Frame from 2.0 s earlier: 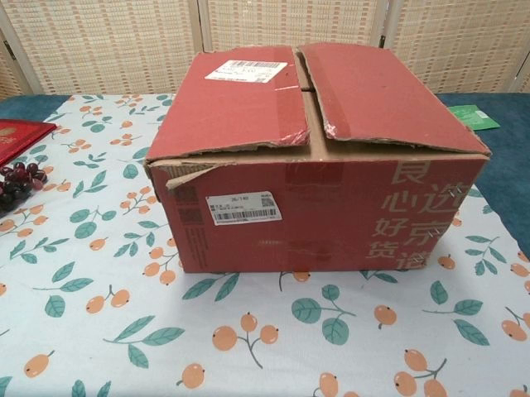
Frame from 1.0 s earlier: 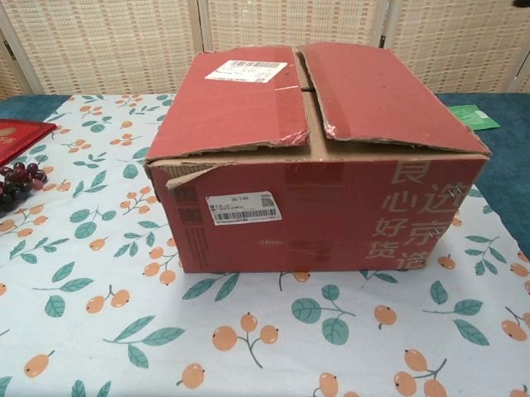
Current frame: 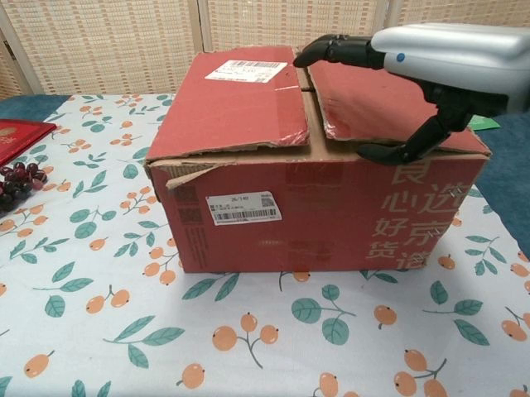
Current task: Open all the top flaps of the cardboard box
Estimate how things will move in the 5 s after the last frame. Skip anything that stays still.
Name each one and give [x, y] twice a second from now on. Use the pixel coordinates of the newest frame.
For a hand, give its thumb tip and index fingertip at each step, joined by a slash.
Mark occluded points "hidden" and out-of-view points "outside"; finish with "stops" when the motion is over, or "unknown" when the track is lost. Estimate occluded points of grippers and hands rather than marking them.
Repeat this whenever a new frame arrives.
red cardboard box: [312, 160] [313, 160] [316, 157] [323, 153] [317, 162] stops
left robot hand: outside outside outside outside outside [22, 201]/[86, 95] [128, 150]/[175, 48] [211, 146]/[241, 50] [262, 148]/[282, 61] [278, 152]/[294, 70] [278, 134]/[293, 54]
right robot hand: [357, 150]/[293, 64] [338, 134]/[279, 52] [351, 80]/[296, 0] outside outside outside outside outside outside outside outside

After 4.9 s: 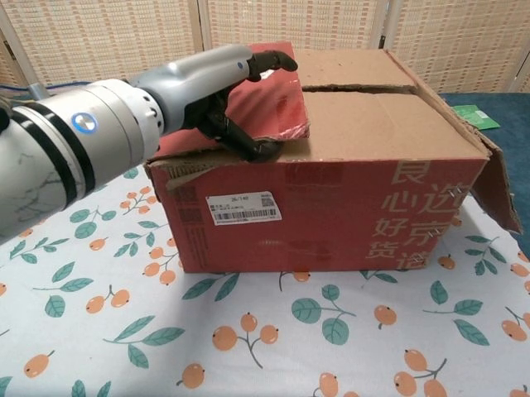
red cardboard box: [317, 162] [316, 158] [311, 156] [291, 148] [302, 159] [302, 159] [302, 159] [302, 159] [302, 159] [302, 159] [302, 152]
left robot hand: [282, 145]/[296, 68] [264, 90]/[277, 0] [208, 12]/[211, 0] [45, 3]/[46, 0] [9, 34]/[0, 0] outside outside outside outside outside outside
right robot hand: outside outside outside outside outside outside [400, 85]/[354, 30] [385, 94]/[344, 42] [367, 92]/[331, 54] [359, 72]/[327, 28] outside

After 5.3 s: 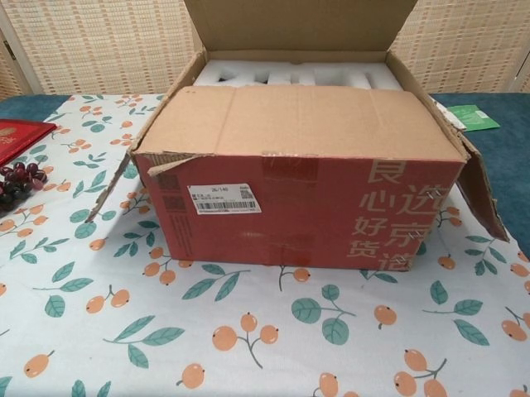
red cardboard box: [302, 145] [302, 145] [302, 145] [302, 152] [302, 159] [302, 159] [302, 159] [302, 159] [302, 159] [301, 160] [299, 155]
right robot hand: outside outside outside outside [368, 18]/[335, 0] [388, 43]/[350, 11] [391, 74]/[349, 37] [398, 84]/[349, 46] [394, 88]/[343, 50] [393, 83]/[340, 45] [411, 39]/[351, 16]

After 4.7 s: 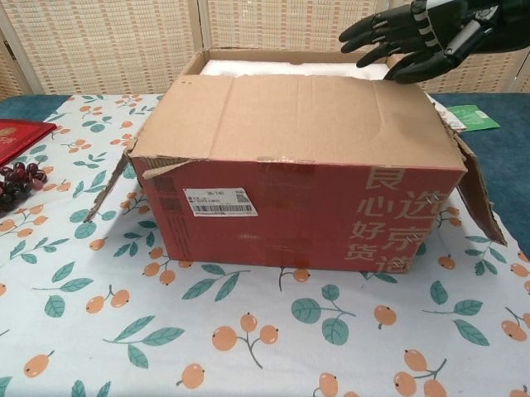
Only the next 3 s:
red cardboard box: [301, 160] [298, 151] [299, 141] [298, 168] [296, 189] stops
right robot hand: [394, 78]/[340, 40] [422, 13]/[359, 0] outside outside [476, 100]/[386, 21] [510, 3]/[443, 0] outside

